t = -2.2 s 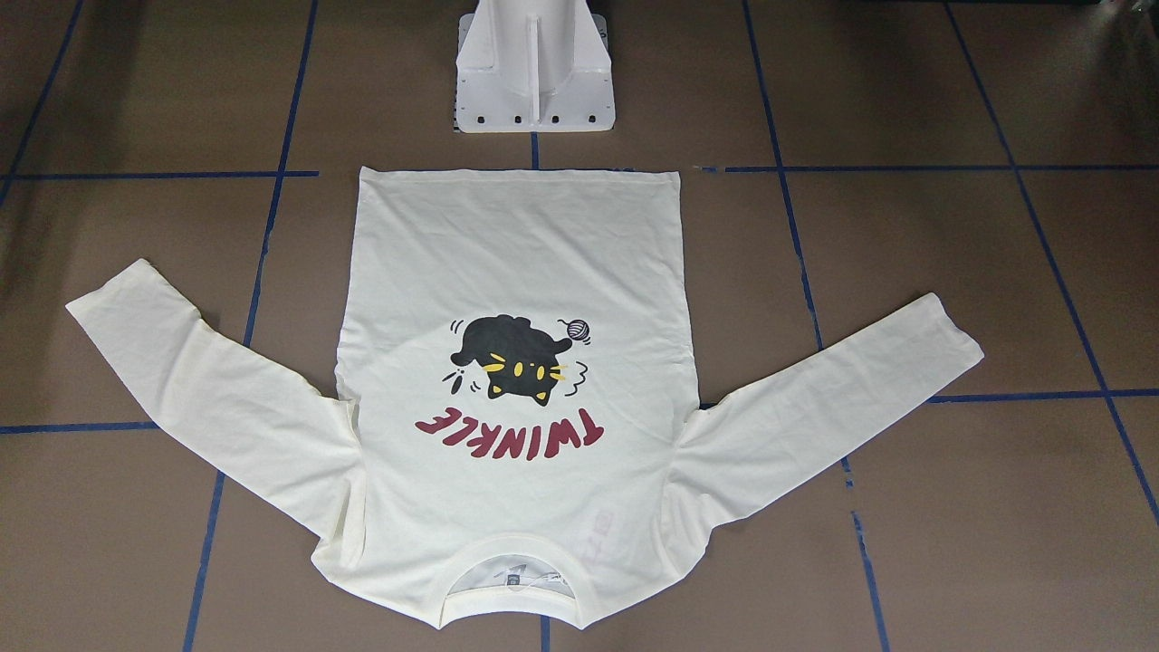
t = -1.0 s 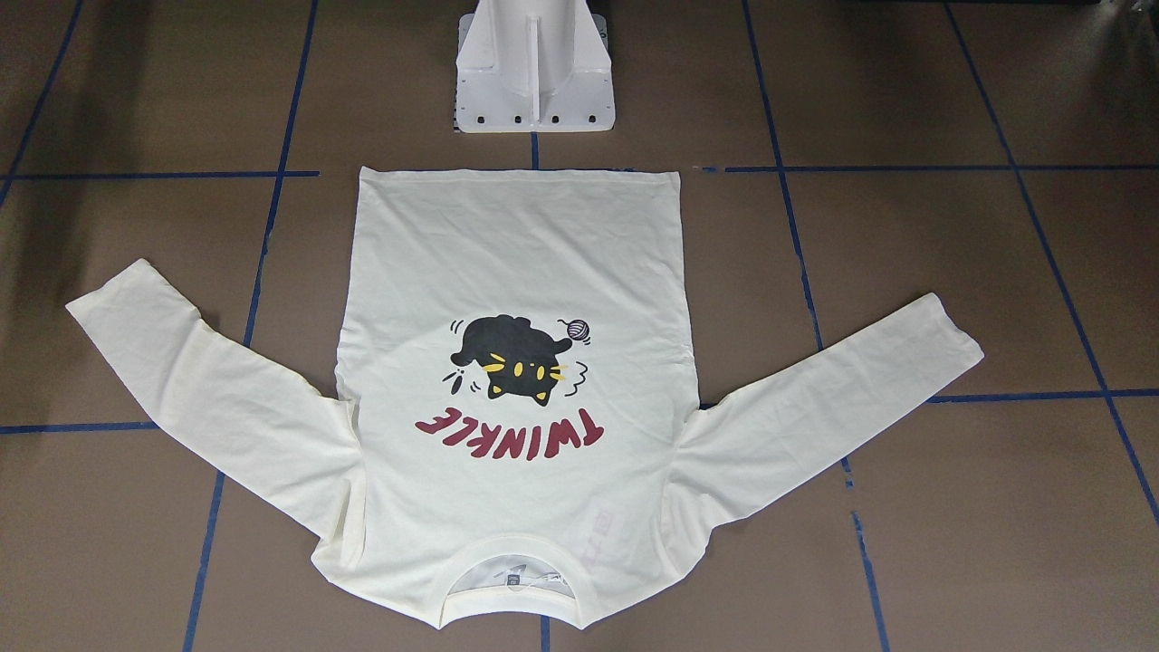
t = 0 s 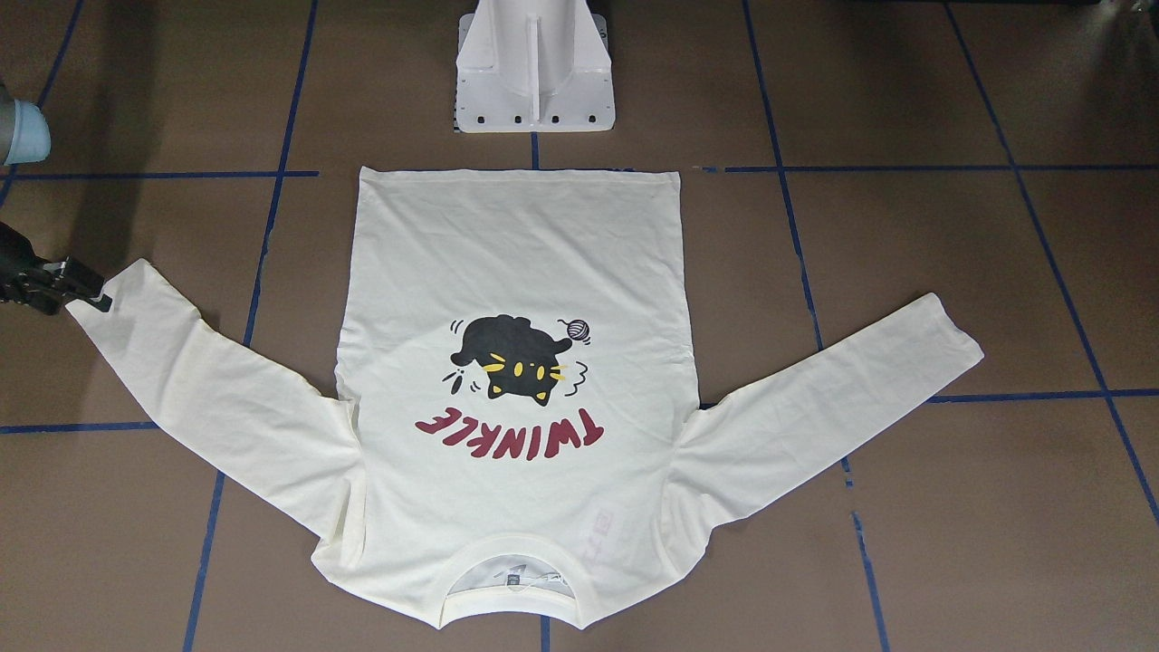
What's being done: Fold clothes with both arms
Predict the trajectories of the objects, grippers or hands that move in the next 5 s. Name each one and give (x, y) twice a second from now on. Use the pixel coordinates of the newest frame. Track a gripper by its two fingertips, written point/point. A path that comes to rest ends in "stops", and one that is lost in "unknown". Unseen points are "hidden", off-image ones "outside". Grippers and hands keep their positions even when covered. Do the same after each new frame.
cream long-sleeve shirt with cat print: (520, 398) (520, 398) (520, 398) (530, 399) (543, 400) (551, 400) stops
robot's left gripper: outside outside outside outside outside outside outside/(1148, 229) (1138, 266)/(1072, 244) (1052, 316)/(995, 306) (1002, 346)/(952, 342) (984, 353)/(960, 352)
robot's right gripper: (110, 310)/(57, 313) (101, 312)/(71, 313) (95, 312)/(91, 312) (136, 324)/(135, 324) (333, 352)/(331, 352) (606, 339)/(604, 340) (724, 335)/(718, 336) (767, 328)/(704, 339) (574, 362)/(504, 368) (371, 371)/(306, 371) (350, 370)/(285, 370)

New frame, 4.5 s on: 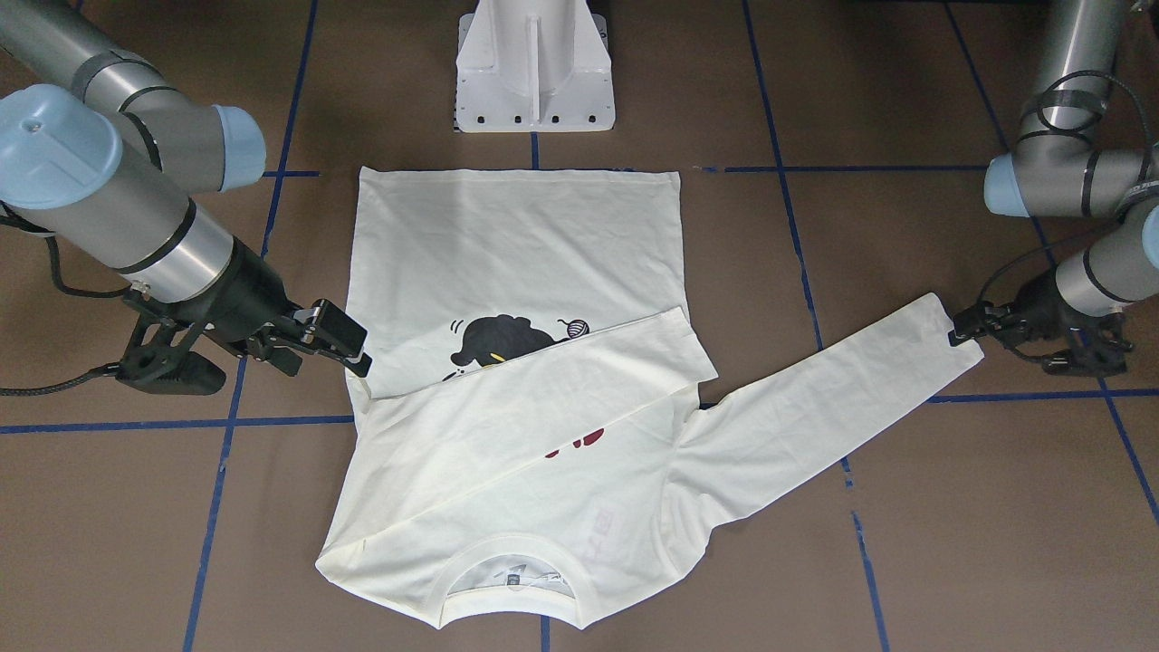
cream long-sleeve shirt with cat print: (560, 400) (560, 400) (560, 400) (560, 400) (559, 400) (558, 400) (552, 401) (540, 402) (532, 401) (523, 399) (518, 398)
robot's left gripper: (1002, 347)/(952, 343) (982, 353)/(962, 352) (985, 354)/(960, 353) (985, 353)/(959, 352) (980, 352)/(956, 351) (964, 352)/(963, 352) (920, 329)/(919, 329) (701, 291)/(700, 291) (420, 327)/(419, 327) (373, 348)/(352, 347) (496, 288)/(436, 279)
robot's right gripper: (367, 371)/(303, 371) (349, 370)/(285, 370) (348, 367)/(284, 368) (345, 367)/(281, 367) (344, 366)/(280, 366) (343, 366)/(279, 366) (303, 363)/(239, 363) (175, 362)/(110, 368) (127, 349)/(62, 357) (122, 343)/(56, 350) (254, 307)/(193, 308)

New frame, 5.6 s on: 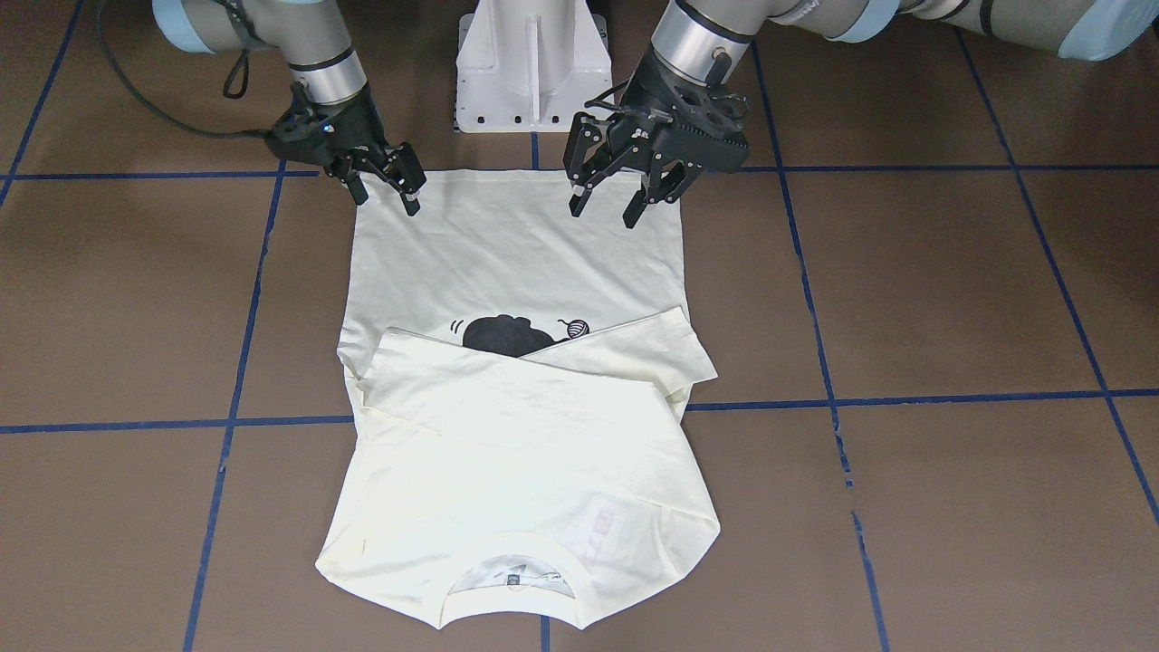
robot's left gripper: (623, 226)/(573, 214) (630, 214)/(577, 202) (641, 202)/(588, 187) (652, 195)/(600, 180) (660, 193)/(608, 177) (672, 196)/(620, 182) (697, 198)/(648, 190) (685, 174)/(645, 181) (682, 160)/(647, 172) (685, 165)/(654, 177) (685, 168)/(659, 178)
robot's right gripper: (414, 216)/(366, 206) (398, 189)/(359, 174) (387, 181)/(354, 165) (380, 179)/(357, 167) (380, 175)/(361, 167) (366, 175)/(366, 175) (368, 163)/(368, 163) (378, 141)/(378, 141) stops

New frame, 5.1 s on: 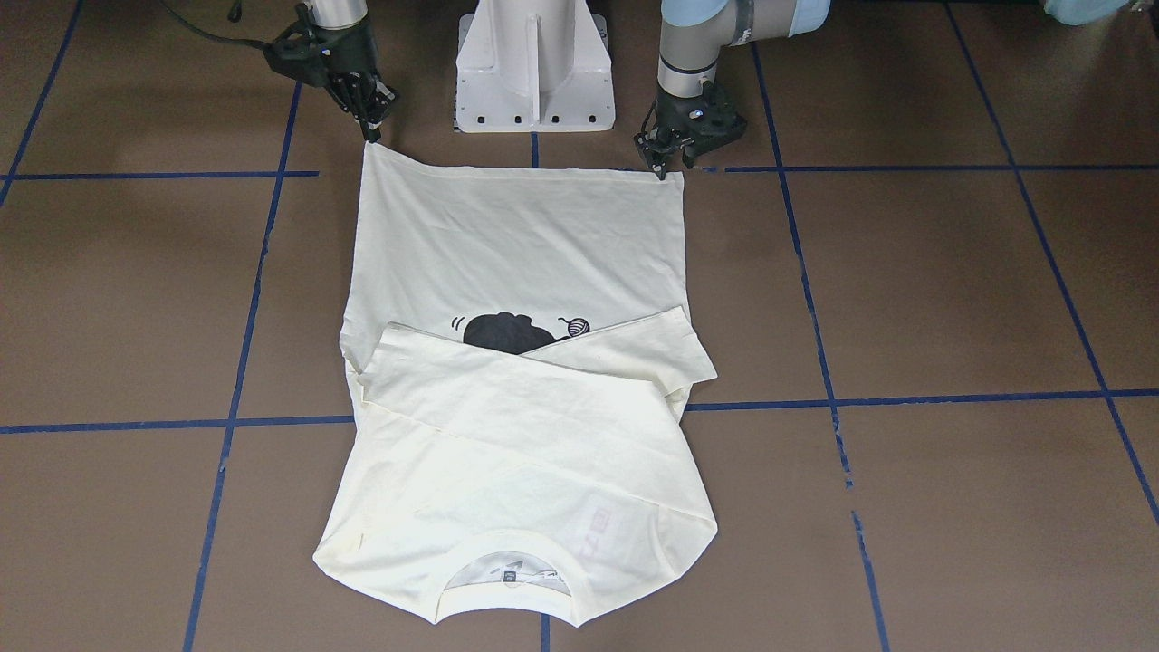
cream long-sleeve shirt with cat print: (518, 393) (519, 391) (519, 389) (519, 382) (519, 372) (518, 364) (517, 394) (516, 409) stops
robot's left gripper: (685, 168)/(659, 179) (685, 173)/(663, 182) (672, 175)/(671, 175) (664, 141)/(663, 141) (650, 100)/(649, 100) (672, 200)/(671, 201) (689, 339)/(688, 339) (703, 412)/(702, 413) (707, 426)/(706, 426) (715, 425)/(697, 430) (712, 389)/(688, 394)
robot's right gripper: (375, 144)/(375, 144) (375, 144)/(375, 144) (375, 144)/(375, 144) (369, 133)/(369, 133) (350, 100)/(350, 100) (366, 198)/(366, 198) (323, 352)/(323, 352) (315, 458)/(315, 458) (316, 479)/(316, 479) (334, 480)/(318, 472) (344, 370)/(313, 358)

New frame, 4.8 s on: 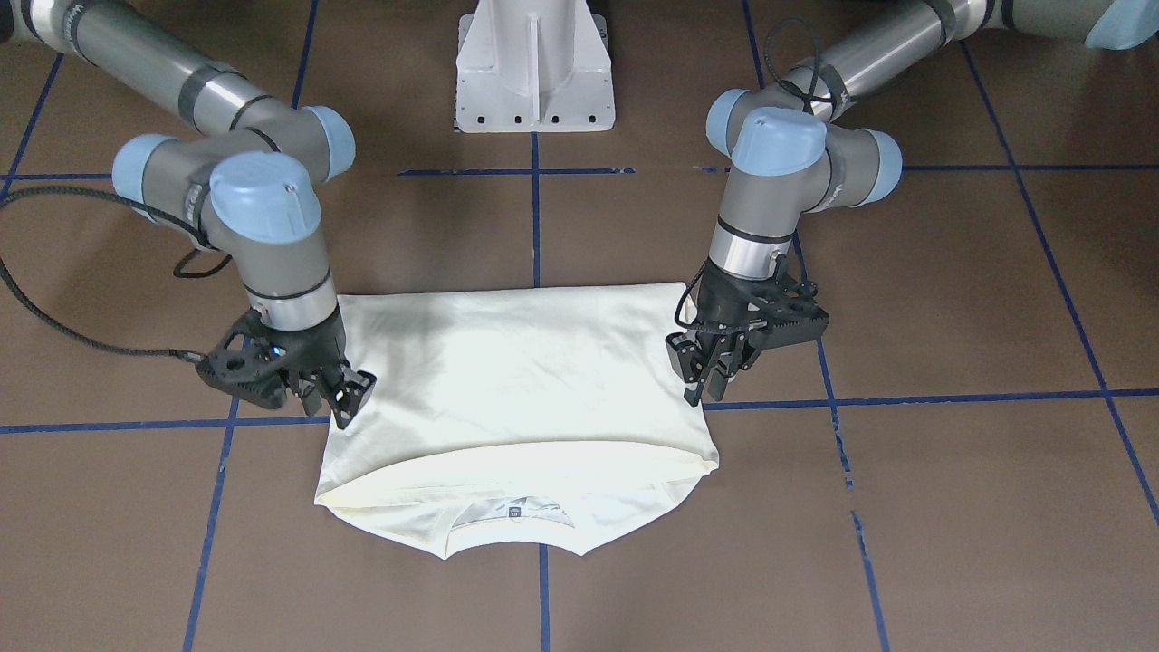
cream long-sleeve shirt with cat print: (518, 413) (518, 413) (518, 413) (518, 413) (505, 392) (475, 343) (445, 294) (427, 264) stops
robot's left gripper: (713, 401)/(690, 406) (712, 383)/(687, 388) (713, 383)/(687, 387) (713, 383)/(687, 387) (711, 380)/(685, 384) (696, 359)/(669, 361) (653, 293)/(621, 295) (610, 234)/(581, 240) (612, 236)/(586, 244) (615, 246)/(593, 254) (615, 255)/(599, 261)
robot's right gripper: (345, 425)/(319, 415) (355, 320)/(324, 307) (362, 309)/(334, 296) (334, 308)/(332, 307) (325, 264)/(325, 264) (351, 106)/(350, 106) (378, 93)/(354, 86) (340, 208)/(297, 186) (316, 263)/(269, 242) stops

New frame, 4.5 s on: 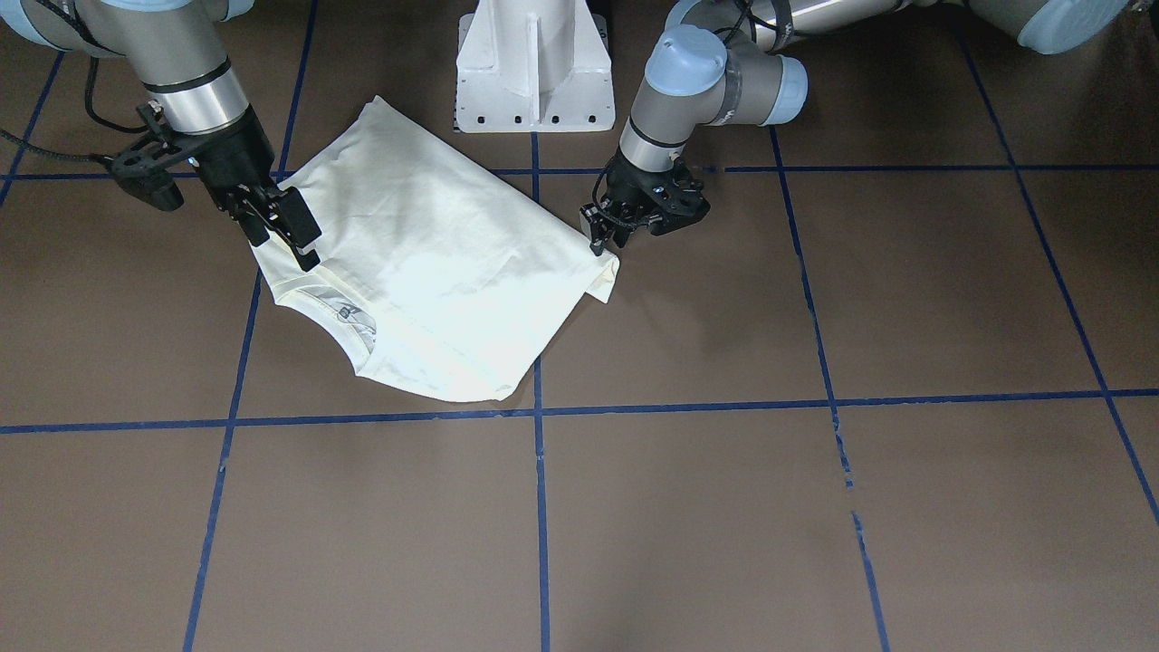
cream long-sleeve shirt with cat print: (427, 264) (429, 264) (431, 264) (442, 275) (477, 317) (513, 359) (531, 380) stops
robot's left gripper: (615, 247)/(594, 254) (615, 256)/(599, 261) (617, 268)/(610, 270) (629, 285)/(629, 286) (658, 426)/(658, 426) (649, 529)/(647, 530) (665, 438)/(645, 444) (666, 423)/(647, 427) stops
robot's right gripper: (313, 269)/(266, 247) (313, 270)/(266, 247) (313, 270)/(266, 248) (316, 275)/(270, 252) (363, 280)/(314, 260) (400, 273)/(349, 255) (464, 231)/(412, 219) (478, 228)/(434, 213) (465, 233)/(431, 220) (453, 227)/(451, 226) (458, 217)/(457, 216)

